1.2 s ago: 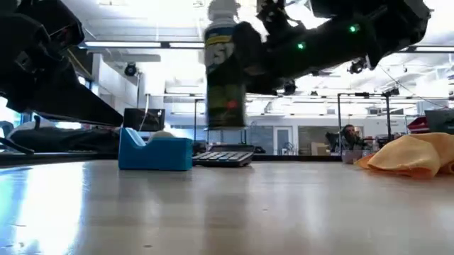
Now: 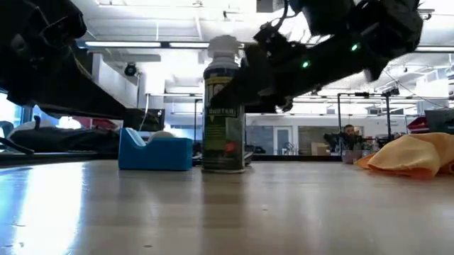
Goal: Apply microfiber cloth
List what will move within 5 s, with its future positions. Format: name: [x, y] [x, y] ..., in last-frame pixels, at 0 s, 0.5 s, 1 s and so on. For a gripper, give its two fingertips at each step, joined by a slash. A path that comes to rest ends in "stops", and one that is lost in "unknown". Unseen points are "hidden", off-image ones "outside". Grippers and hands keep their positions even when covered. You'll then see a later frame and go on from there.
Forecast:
left gripper: [140, 121]/[143, 115] [133, 87]/[137, 82] outside [109, 28]/[137, 5] [108, 39]/[135, 15] [104, 58]/[130, 33] [100, 79]/[125, 53] [95, 95]/[119, 67] [92, 91]/[109, 55] [91, 89]/[102, 47] [91, 89]/[102, 47]
right gripper: [211, 103]/[228, 108] [275, 41]/[277, 65] [322, 25]/[342, 43] [343, 43]/[373, 65] [363, 32]/[382, 71] [368, 30]/[388, 72] [359, 48]/[387, 85] [353, 62]/[387, 96] stops

